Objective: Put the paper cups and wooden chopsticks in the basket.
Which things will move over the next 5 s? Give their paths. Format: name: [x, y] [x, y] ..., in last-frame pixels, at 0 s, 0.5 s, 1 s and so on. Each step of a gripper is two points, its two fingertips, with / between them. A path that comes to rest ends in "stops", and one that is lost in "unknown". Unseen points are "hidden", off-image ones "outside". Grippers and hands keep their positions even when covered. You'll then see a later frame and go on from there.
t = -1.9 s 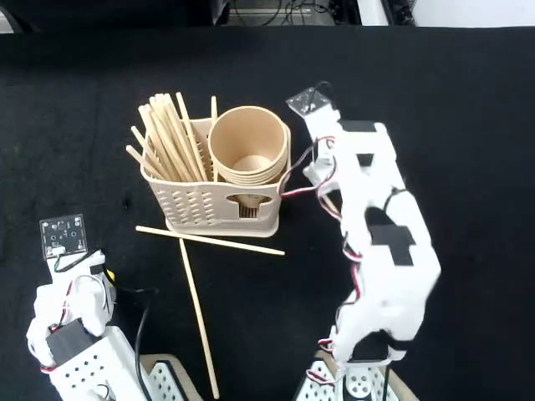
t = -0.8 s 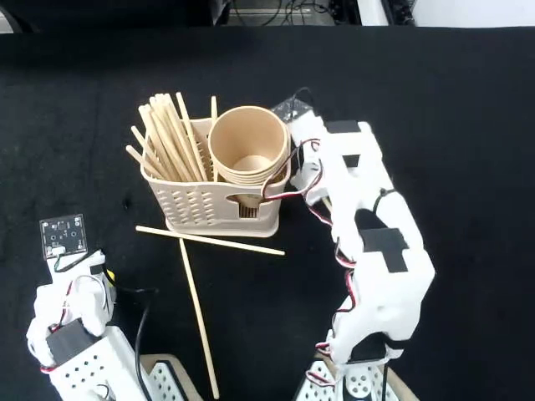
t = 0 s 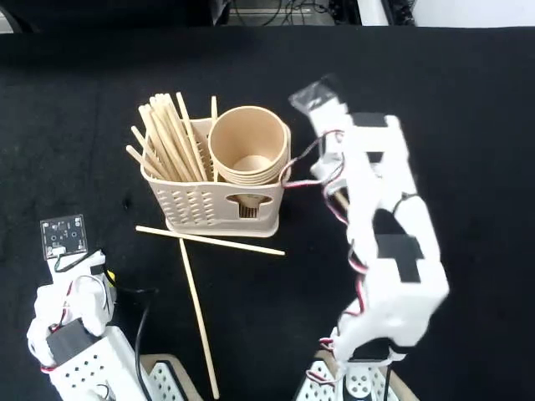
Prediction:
wooden chopstick: [361, 223] [352, 175] [299, 101] [206, 95] [204, 131] [199, 138] [193, 146] [191, 149] [191, 149] [193, 143] [195, 138]
left gripper: [99, 272]/[107, 270] [99, 272]/[107, 270] [99, 272]/[107, 270] [99, 272]/[107, 270] [99, 270]/[107, 268] [100, 261]/[109, 259] [101, 252]/[110, 251] [107, 236]/[118, 232] [115, 216]/[132, 206] [126, 222]/[141, 211] [137, 229]/[150, 216]
right gripper: [321, 176]/[329, 171] [349, 110]/[359, 109] [318, 51]/[337, 54] [207, 50]/[225, 49] [209, 94]/[222, 90] [279, 140]/[291, 137] [350, 186]/[360, 183] [385, 212]/[394, 210] [396, 226]/[405, 226] [395, 227]/[403, 227] [393, 229]/[402, 229]

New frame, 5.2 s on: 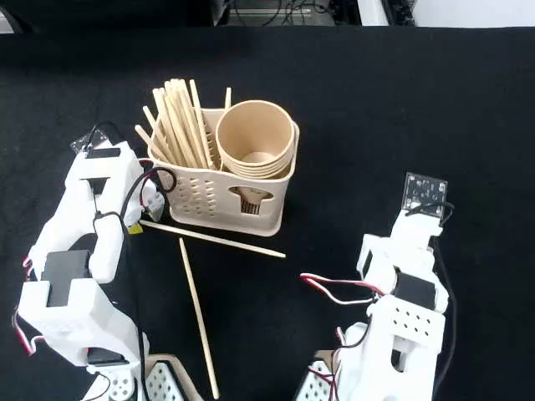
wooden chopstick: [212, 239] [194, 250] [187, 255] [187, 255] [188, 254] [185, 256] [176, 263] [143, 216] [145, 165] [147, 113] [157, 102]
wooden chopstick: [199, 317] [198, 323] [198, 325] stops
left gripper: [141, 231]/[154, 218] [101, 236]/[110, 228] [86, 247]/[101, 231] [89, 261]/[115, 230] [105, 254]/[122, 235] [115, 243]/[125, 233] [118, 226]/[124, 219] [82, 180]/[89, 173] [86, 111]/[94, 106] [91, 41]/[100, 40] [104, 28]/[124, 25]
right gripper: [393, 230]/[401, 230] [392, 232]/[400, 232] [389, 232]/[398, 232] [386, 232]/[395, 232] [385, 233]/[393, 233] stops

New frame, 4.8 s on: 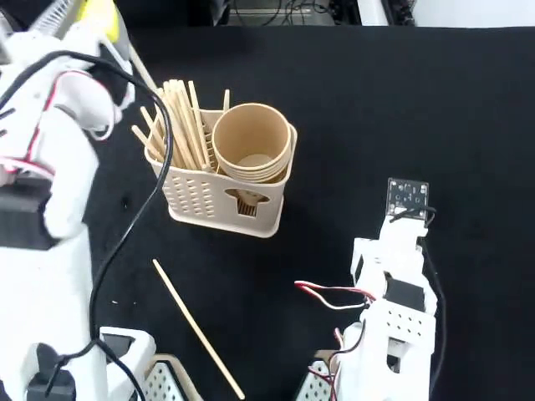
wooden chopstick: [193, 138] [193, 138] [193, 138] [193, 138] [194, 137] [204, 136] [222, 138] [232, 143] stops
wooden chopstick: [149, 82] [170, 133] [172, 149] [171, 150] [173, 149] [182, 149] [201, 150] [211, 157] stops
beige plastic basket: [222, 174] [222, 174] [222, 174] [222, 174] [223, 173] [233, 173] [252, 172] [263, 174] stops
stack of paper cups: [252, 149] [252, 149] [252, 149] [252, 149] [253, 148] [265, 146] [287, 144] [299, 147] stops
left gripper: [94, 0]/[104, 0] [120, 71]/[155, 62] [109, 211]/[151, 191] [122, 265]/[159, 245] [147, 267]/[175, 255] [155, 264]/[173, 257] [164, 266]/[176, 261] [162, 266]/[172, 263] [129, 264]/[137, 258] [122, 268]/[150, 256] [140, 273]/[166, 263]

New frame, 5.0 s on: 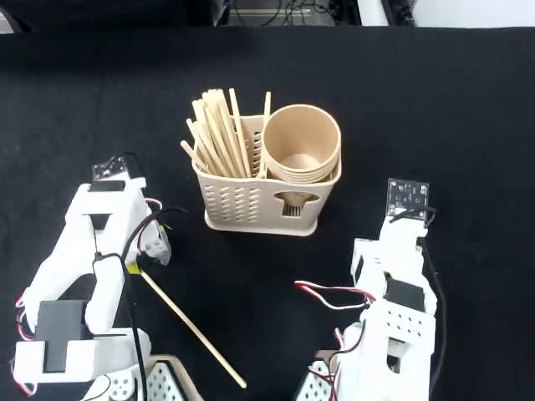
wooden chopstick: [191, 327] [191, 327] [178, 331] [162, 324] [134, 254] [96, 157] [135, 91] [191, 106] [210, 144] [211, 159] [211, 163]
left gripper: [140, 273]/[166, 263] [139, 280]/[166, 273] [152, 273]/[161, 270] [133, 261]/[141, 257] [98, 199]/[106, 194] [49, 113]/[60, 107] [89, 55]/[104, 51] [165, 54]/[177, 54] [190, 100]/[231, 102] [113, 165]/[158, 158] [111, 218]/[130, 211]
right gripper: [381, 234]/[390, 234] [381, 234]/[390, 234] [381, 234]/[390, 234] [381, 234]/[390, 234] [381, 234]/[390, 234] [381, 234]/[390, 234] [381, 234]/[390, 234] [381, 234]/[390, 234] [381, 234]/[390, 234] [376, 234]/[384, 234] [367, 237]/[375, 237]

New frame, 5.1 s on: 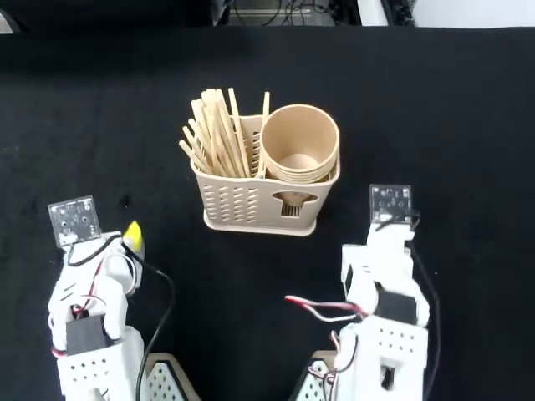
left gripper: [124, 227]/[135, 221] [132, 241]/[140, 239] [125, 256]/[132, 256] stops
right gripper: [364, 238]/[373, 238] [339, 251]/[347, 249] [334, 255]/[342, 253] stops

